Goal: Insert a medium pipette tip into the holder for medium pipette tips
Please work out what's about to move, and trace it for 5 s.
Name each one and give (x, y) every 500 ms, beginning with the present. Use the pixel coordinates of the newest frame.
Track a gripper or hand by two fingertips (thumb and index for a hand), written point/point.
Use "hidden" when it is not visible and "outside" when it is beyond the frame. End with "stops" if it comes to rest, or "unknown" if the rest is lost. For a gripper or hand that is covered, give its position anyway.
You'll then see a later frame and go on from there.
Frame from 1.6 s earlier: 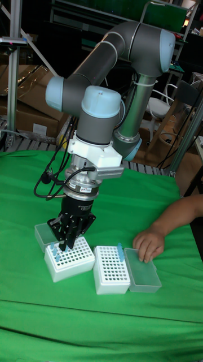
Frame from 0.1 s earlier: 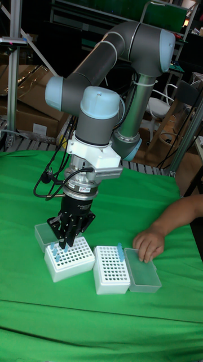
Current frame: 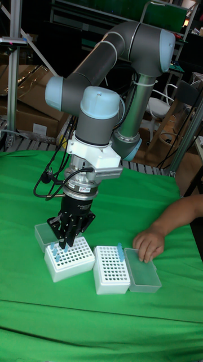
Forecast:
white tip box with clear lid and scattered tips: (64, 252) (64, 252) (64, 252) (64, 251) (64, 250) (64, 249) stops
blue pipette tip: (66, 250) (67, 249) (67, 249) (66, 249) (66, 246) (67, 243) (81, 245) (102, 252) (123, 259) (131, 261) (130, 260)
blue pipette tip: (58, 259) (58, 259) (57, 258) (56, 258) (56, 257) stops
black two-finger gripper: (62, 248)/(70, 246) (63, 249)/(71, 247) (64, 250)/(70, 248) (63, 250)/(69, 248) (66, 245)/(70, 244) (68, 239)/(73, 238) (82, 241)/(87, 240) (103, 247)/(108, 247) (124, 254)/(129, 254) (132, 256)/(137, 256) (131, 256)/(136, 256)

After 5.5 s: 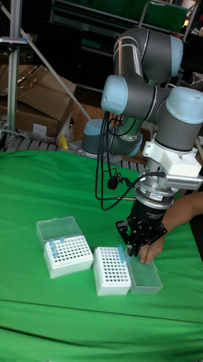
blue pipette tip: (129, 260) (127, 261) (125, 263) (124, 263) (124, 263) (124, 263) (124, 263) (124, 263) (124, 263) (124, 263) (124, 267)
black two-finger gripper: (130, 255)/(135, 255) (127, 256)/(134, 256) (125, 256)/(134, 256) (119, 255)/(129, 255) (97, 247)/(107, 246) (77, 240)/(87, 238) (69, 238)/(79, 236) (61, 237)/(70, 234) (58, 238)/(67, 235) (59, 240)/(67, 238) (60, 240)/(67, 238)

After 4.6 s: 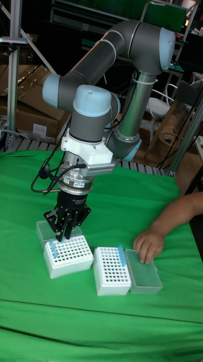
white tip box with clear lid and scattered tips: (64, 248) (64, 248) (64, 248) (60, 246) (55, 243) (52, 242) (49, 241) stops
white tip box with clear lid and row of tips: (127, 272) (126, 276) (125, 280) (122, 275) (118, 268) (113, 265) (109, 263) stops
blue pipette tip: (124, 263) (124, 268) (124, 273) (120, 267) (114, 260) (110, 257) (106, 253) stops
blue pipette tip: (62, 240) (62, 240) (63, 240) (65, 237) (69, 233) (87, 238) (106, 244) (110, 250) (110, 256) (109, 255) (108, 253)
blue pipette tip: (56, 255) (56, 255) (56, 255) (60, 254) (65, 252) (66, 250) (66, 248) stops
black two-finger gripper: (59, 240)/(67, 238) (60, 240)/(66, 239) (60, 240)/(66, 239) (64, 235)/(69, 234) (69, 228)/(73, 227) (87, 234)/(92, 234) (106, 239)/(112, 240) (110, 245)/(115, 245) (110, 251)/(115, 251) (109, 251)/(115, 251) (109, 249)/(114, 249)
human hand: (151, 260)/(147, 263) (150, 260)/(146, 265) (149, 261)/(144, 266) (148, 260)/(143, 265) (147, 259)/(142, 263) (144, 259)/(138, 262) (141, 258)/(135, 262) (141, 259)/(135, 263) (141, 259)/(135, 264) stops

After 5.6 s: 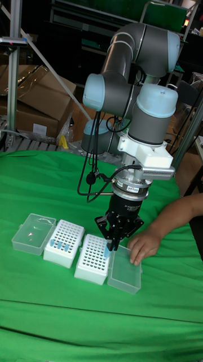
white tip box with clear lid and scattered tips: (49, 240) (49, 240) (49, 240) (49, 240) (47, 240) (45, 240) stops
white tip box with clear lid and row of tips: (108, 264) (108, 263) (108, 263) (108, 263) (108, 262) (108, 261) (109, 261) (109, 260) (103, 254) (98, 248) (97, 247)
blue pipette tip: (106, 254) (105, 253) (105, 253) (105, 253) (105, 253) (106, 253) (107, 253) (108, 252) (105, 245) (103, 239) (103, 238)
blue pipette tip: (109, 254) (108, 253) (108, 252) (108, 251) (107, 253) (107, 255) (108, 256) (109, 254) (108, 246) (106, 240) (106, 239)
blue pipette tip: (67, 248) (67, 248) (67, 248) (67, 247) (65, 247) (63, 247) stops
black two-finger gripper: (110, 250)/(115, 250) (108, 248)/(113, 248) (108, 247)/(113, 247) (108, 246)/(113, 246) (107, 249)/(113, 249) (107, 252)/(113, 252) (102, 251)/(109, 251) (92, 250)/(100, 248) (78, 249)/(87, 246) (67, 248)/(76, 244) (67, 249)/(74, 244)
human hand: (141, 259)/(135, 265) (141, 259)/(136, 265) (141, 259)/(136, 264) (141, 258)/(135, 263) (139, 253)/(133, 259) (136, 249)/(131, 254) (136, 247)/(131, 253) (133, 243)/(128, 250) (122, 230)/(115, 237) (106, 220)/(96, 227) (80, 224)/(66, 224)

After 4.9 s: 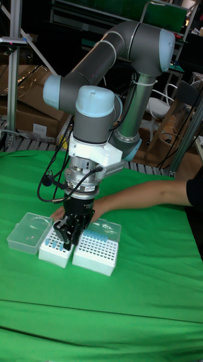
blue pipette tip: (61, 247) (62, 248) (63, 248) (63, 248) (62, 247) (61, 246) (61, 243) (68, 236) (86, 233) (104, 230) (107, 233)
black two-finger gripper: (67, 249)/(75, 244) (66, 250)/(73, 245) (65, 251)/(71, 246) (64, 250)/(69, 246) (64, 248)/(68, 244) (63, 246)/(67, 243) (64, 240)/(68, 238) (72, 232)/(75, 230) (89, 229)/(93, 228) (106, 226)/(110, 225) (108, 228)/(113, 228)
human hand: (79, 224)/(65, 225) (82, 220)/(69, 219) (85, 217)/(74, 214) (93, 216)/(82, 213) (106, 221)/(98, 219) (120, 225)/(114, 225) (128, 228)/(123, 228) (129, 228)/(123, 228) (129, 229)/(120, 226) (129, 231)/(118, 225) (130, 231)/(118, 225)

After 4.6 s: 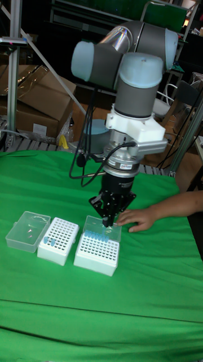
blue pipette tip: (104, 230) (107, 233) (110, 236) (111, 238) (110, 240) (109, 241) stops
black two-finger gripper: (106, 226)/(110, 225) (109, 229)/(113, 228) (111, 232)/(116, 231) (109, 233)/(114, 232) (100, 234)/(107, 232) (91, 235)/(101, 232) (82, 233)/(93, 231) (72, 232)/(85, 229) (63, 233)/(76, 229) (55, 238)/(68, 235) (49, 248)/(61, 244)

